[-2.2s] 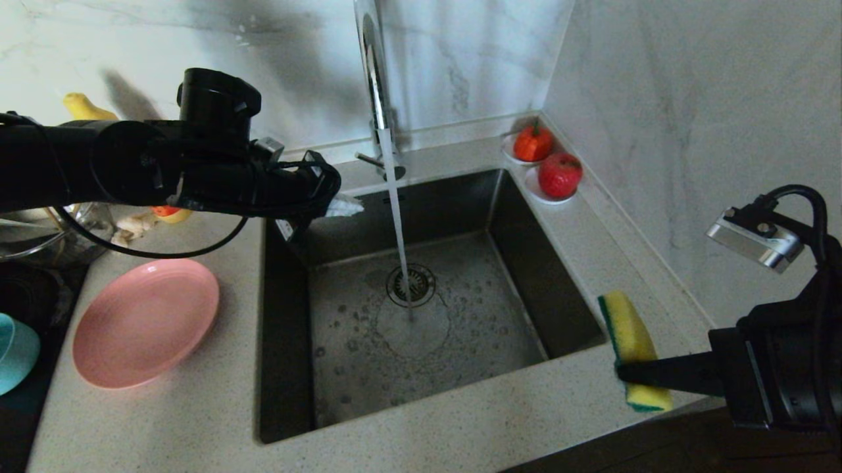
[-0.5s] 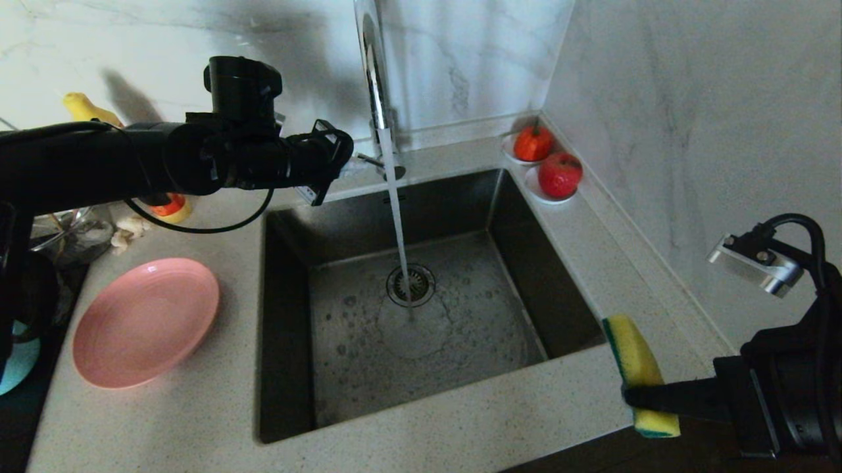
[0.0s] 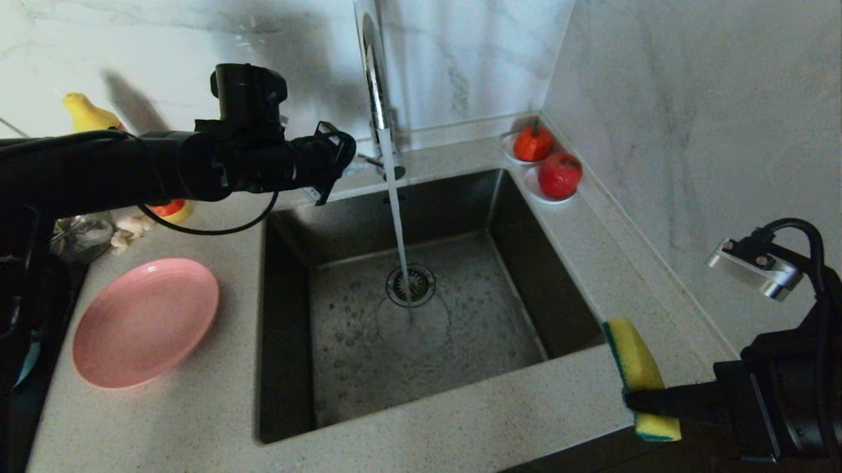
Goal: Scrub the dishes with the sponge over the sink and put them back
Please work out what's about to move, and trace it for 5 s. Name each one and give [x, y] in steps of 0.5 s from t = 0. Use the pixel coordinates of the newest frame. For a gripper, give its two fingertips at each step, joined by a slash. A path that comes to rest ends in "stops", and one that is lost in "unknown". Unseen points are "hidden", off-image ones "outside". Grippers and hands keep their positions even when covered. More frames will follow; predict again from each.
yellow and green sponge: [642, 380] [642, 378] [642, 380] [642, 381] [643, 383] [647, 390] [659, 401] [670, 413] [678, 421] [685, 425] [694, 424]
robot's left gripper: [369, 159]/[370, 158] [368, 152]/[368, 151] [365, 147]/[366, 146] [361, 143]/[362, 142] [361, 141]/[362, 140] [330, 108]/[330, 107] [94, 186]/[95, 186] outside outside outside outside
robot's right gripper: [632, 380]/[633, 380] [632, 378]/[633, 378] [632, 381]/[633, 381] [633, 381]/[634, 381] [632, 382]/[633, 382] [636, 393]/[637, 393] [648, 401]/[649, 400] [662, 416]/[663, 415] [665, 420]/[666, 419] [680, 427]/[681, 427] [685, 424]/[686, 424]

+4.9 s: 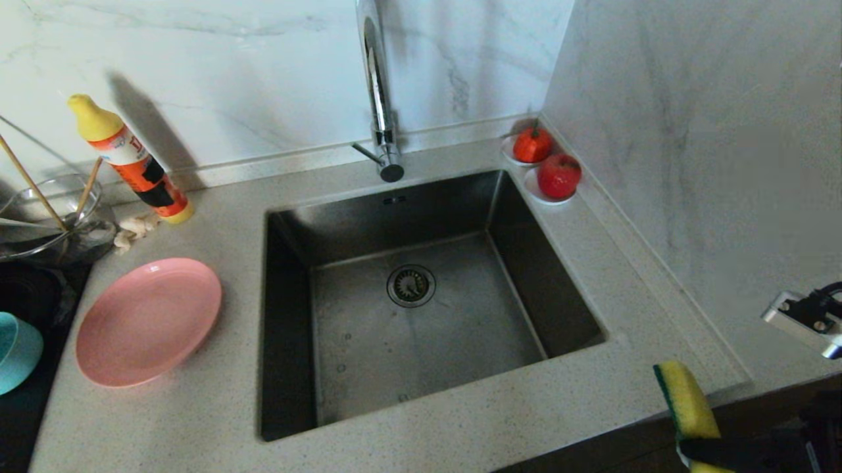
yellow and green sponge: [693, 426] [701, 417] [722, 428] [718, 441] [694, 422] [673, 407] [660, 389] [652, 372] [650, 372] [649, 377] [637, 375]
robot's right gripper: [686, 425]/[687, 425] [692, 413]/[693, 412] [721, 430]/[722, 430] [712, 440]/[714, 439] [685, 423]/[687, 422] [660, 409]/[662, 409] [644, 389]/[646, 389] [645, 373]/[647, 373] [642, 372]/[643, 372] [641, 377]/[643, 376] [623, 379]/[657, 366]

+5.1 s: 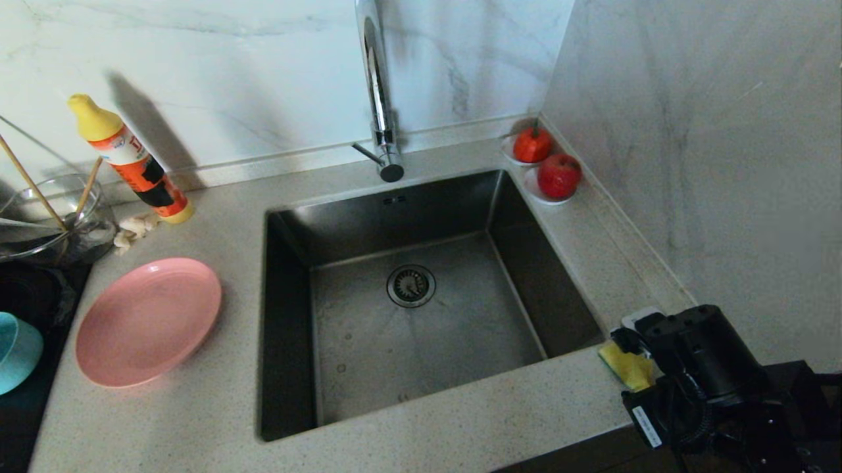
robot's right gripper: [620, 379]/[659, 364] [600, 357]/[661, 339] [619, 351]/[659, 341] [641, 362]/[643, 361] [636, 375]/[638, 374] [634, 382]/[635, 382] [628, 362]/[629, 361] [638, 348]/[640, 348] [659, 334]/[661, 334] [720, 326]/[721, 325] outside

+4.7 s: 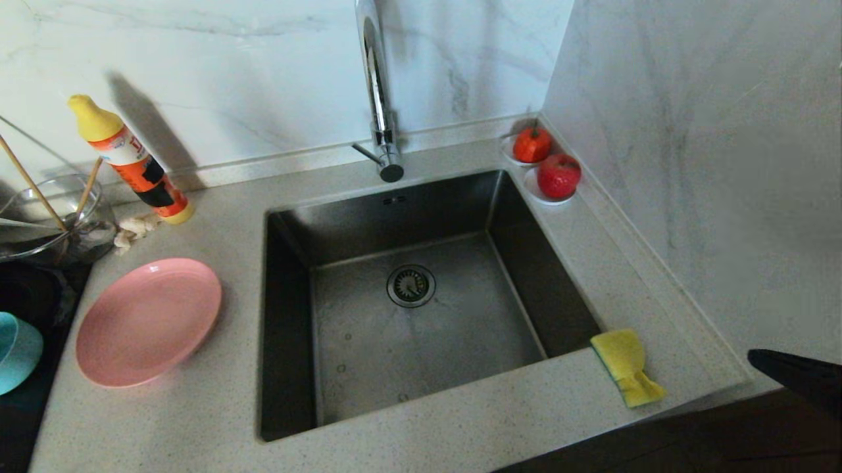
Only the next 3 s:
robot's right gripper: [764, 339]/[766, 338] outside outside outside outside outside outside

